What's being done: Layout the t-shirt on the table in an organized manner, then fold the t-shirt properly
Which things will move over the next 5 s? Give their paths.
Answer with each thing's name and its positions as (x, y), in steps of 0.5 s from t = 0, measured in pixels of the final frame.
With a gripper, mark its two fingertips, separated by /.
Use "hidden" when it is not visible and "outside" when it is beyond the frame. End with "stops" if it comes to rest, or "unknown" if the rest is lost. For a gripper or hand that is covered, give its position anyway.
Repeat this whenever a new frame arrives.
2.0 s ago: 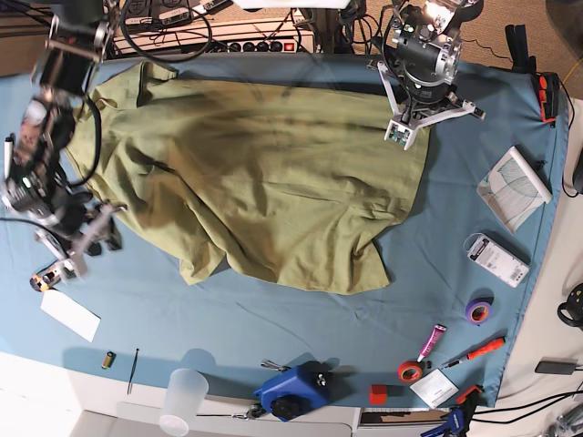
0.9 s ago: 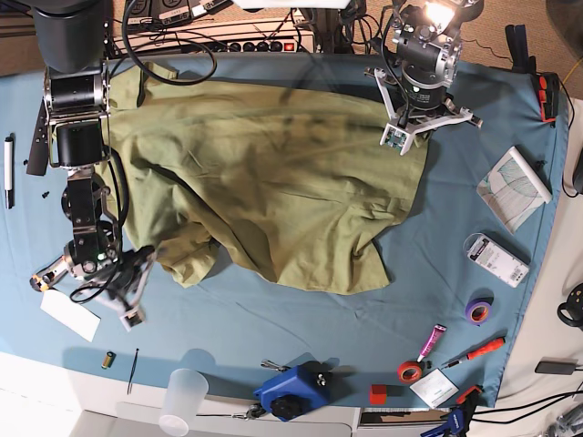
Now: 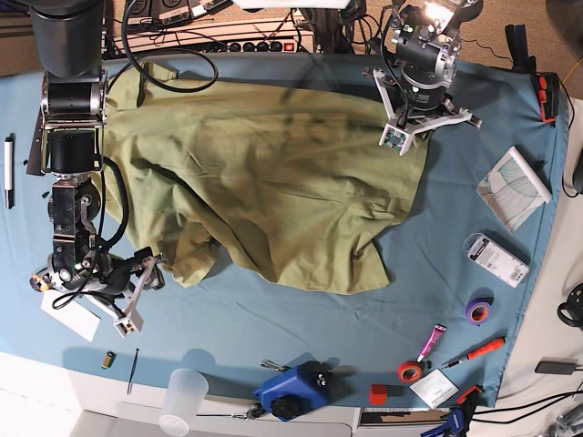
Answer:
olive green t-shirt: (253, 178) (253, 178) (253, 178) (253, 178) (253, 178) (253, 178) (253, 178) (252, 179) (250, 182) (246, 186) (237, 192)
robot's left gripper: (416, 139)/(415, 138) (416, 139)/(414, 139) (413, 144)/(412, 143) (413, 144)/(412, 143) (415, 145)/(410, 143) (418, 146)/(408, 141) (418, 146)/(408, 142) (417, 146)/(407, 142) (417, 146)/(407, 142) (417, 146)/(408, 142) (436, 156)/(425, 152)
robot's right gripper: (161, 271)/(138, 281) (179, 270)/(154, 274) (172, 260)/(147, 263) (145, 278)/(144, 278) (143, 286)/(140, 286) (179, 282)/(158, 288) (191, 257)/(169, 269) (184, 247)/(162, 258) (151, 253)/(149, 254) (136, 301)/(134, 301) (106, 281)/(104, 281)

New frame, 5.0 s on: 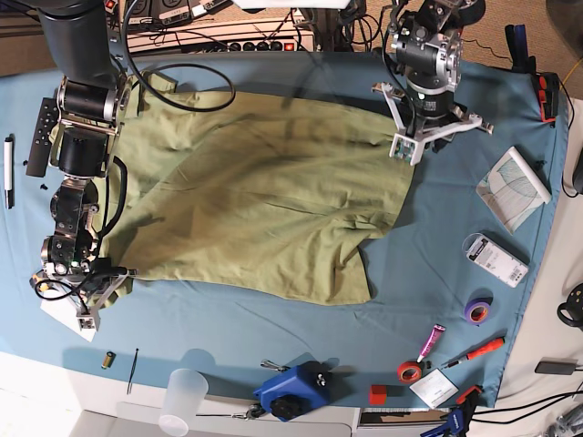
olive green t-shirt: (237, 192) (237, 192) (237, 192) (237, 192) (237, 192) (239, 194) (244, 198) (249, 203) (252, 223) (246, 229) (244, 229)
robot's left gripper: (436, 156)/(425, 152) (444, 261)/(432, 258) (367, 297)/(356, 293) (383, 307)/(361, 300) (382, 296)/(360, 295) (368, 282)/(348, 283) (348, 279)/(346, 279) (394, 312)/(392, 312) (412, 325)/(410, 325) (422, 338)/(405, 337) (426, 328)/(409, 327)
robot's right gripper: (106, 281)/(104, 281) (108, 279)/(106, 279) (110, 269)/(108, 269) (109, 269)/(107, 269) (111, 266)/(109, 266) (111, 267)/(109, 267) (111, 269)/(109, 269) (109, 298)/(107, 298) (110, 326)/(109, 326) (119, 343)/(104, 342) (119, 338)/(104, 337)

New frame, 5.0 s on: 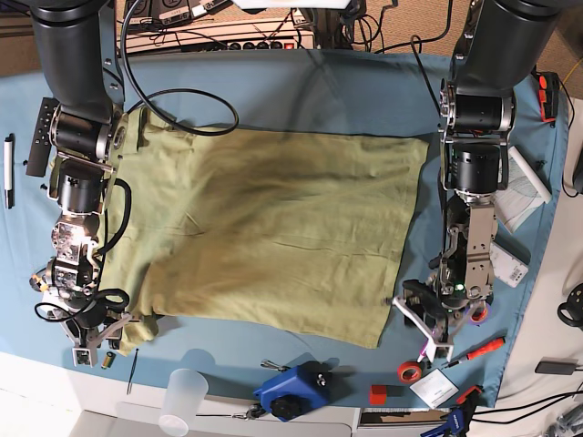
robot's left gripper: (426, 328)/(409, 327) (431, 345)/(412, 344) (419, 304)/(402, 301) (415, 225)/(397, 220) (415, 185)/(397, 179) (429, 153)/(412, 147) (428, 155)/(411, 148) stops
robot's right gripper: (119, 338)/(104, 337) (101, 370)/(84, 369) (90, 336)/(72, 336) (95, 233)/(79, 234) (98, 144)/(83, 146) (94, 131)/(79, 132) (115, 134)/(101, 131) (109, 128)/(107, 128) (129, 122)/(116, 121) (93, 134)/(77, 135) (131, 142)/(111, 156)

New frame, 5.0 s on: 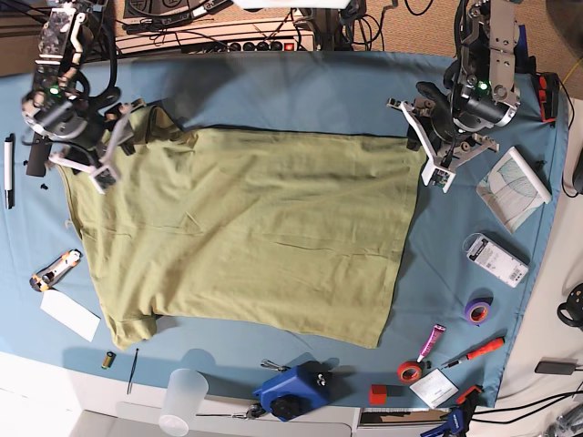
robot's right gripper: (131, 142)/(111, 156) (119, 144)/(100, 160) (131, 130)/(113, 145) (121, 135)/(121, 136) (99, 174)/(99, 174) (102, 139)/(84, 152) (101, 152)/(88, 170) (123, 131)/(112, 149) (120, 137)/(109, 155) (131, 124)/(126, 135) (126, 127)/(125, 128)

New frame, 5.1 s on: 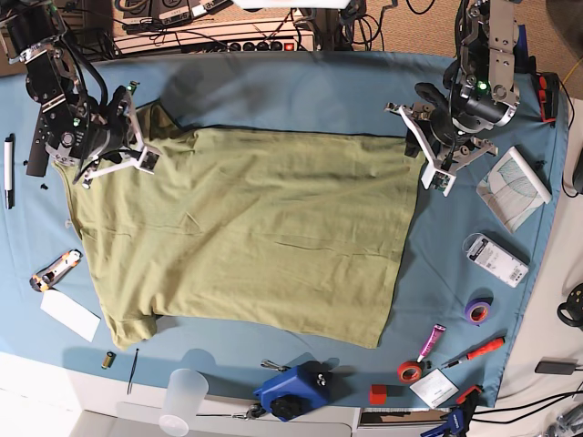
olive green t-shirt: (242, 229) (243, 229) (244, 230) (244, 230) (245, 230) (244, 237) (241, 247) (245, 243) (242, 247) (238, 252) (235, 254)
robot's left gripper: (426, 165)/(408, 159) (426, 165)/(408, 159) (424, 167)/(404, 159) (432, 160)/(404, 154) (414, 159)/(412, 159) (416, 179)/(413, 179) (418, 201)/(415, 201) (416, 169)/(413, 169) (413, 149)/(411, 149) (418, 196)/(416, 195) (417, 232)/(415, 231)
robot's right gripper: (128, 131)/(128, 132) (122, 145)/(121, 146) (104, 173)/(103, 174) (98, 174)/(98, 175) (120, 172)/(119, 173) (88, 193)/(87, 193) (78, 188)/(77, 188) (63, 190)/(62, 190) (61, 190)/(60, 190) (45, 210)/(44, 210) (67, 206)/(66, 206)

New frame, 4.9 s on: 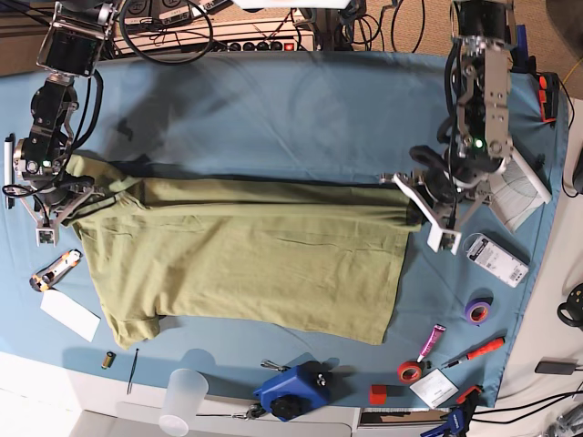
robot's left gripper: (416, 227)/(413, 226) (415, 245)/(413, 245) (395, 243)/(393, 242) (407, 257)/(383, 251) (430, 251)/(405, 248) (427, 248)/(400, 243) (414, 186)/(387, 180) (413, 179)/(386, 172) stops
robot's right gripper: (67, 203)/(66, 203) (67, 211)/(66, 211) (69, 203)/(68, 202) (70, 204)/(60, 203) (62, 247)/(48, 245) (55, 263)/(41, 260) (44, 177)/(28, 174) (55, 149)/(40, 140) (69, 166)/(56, 157) (65, 177)/(51, 168) (87, 178)/(72, 168)

